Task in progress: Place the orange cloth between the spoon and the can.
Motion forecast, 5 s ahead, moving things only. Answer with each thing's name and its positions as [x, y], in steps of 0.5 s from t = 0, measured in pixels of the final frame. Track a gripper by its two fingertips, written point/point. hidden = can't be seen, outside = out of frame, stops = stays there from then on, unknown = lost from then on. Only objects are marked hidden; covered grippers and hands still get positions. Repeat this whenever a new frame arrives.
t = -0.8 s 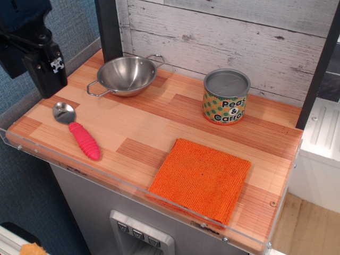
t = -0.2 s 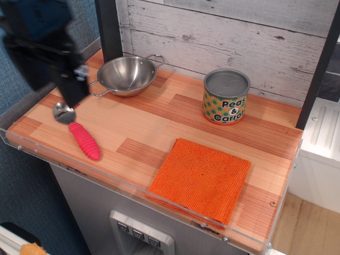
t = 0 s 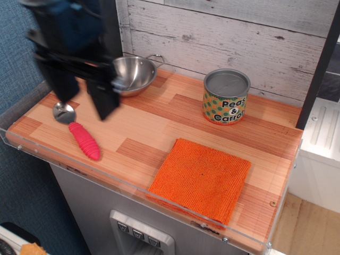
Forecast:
orange cloth: [201, 180] [201, 180] [201, 180] [200, 180] [199, 178] [197, 171] [189, 160] [178, 150] [170, 138] [159, 130] [152, 128]
black robot gripper: [64, 103]/[103, 120] [122, 146]/[161, 154] [173, 179]/[184, 178] [193, 192]/[199, 191] [194, 192]/[200, 191] [190, 183]/[197, 183] [179, 172]/[185, 173] [165, 161]/[171, 162] [156, 149]/[162, 150] [145, 140]/[150, 141] [138, 138]/[143, 139]

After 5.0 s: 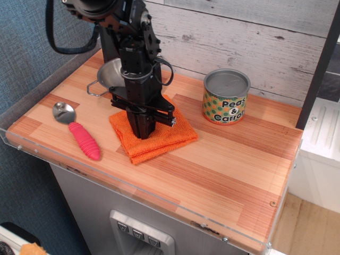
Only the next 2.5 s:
black robot gripper: [138, 138]/[143, 139] [132, 128]/[142, 131] [122, 95]/[152, 104] [118, 80]/[154, 90] [155, 66]/[197, 78] [184, 55]/[232, 68]

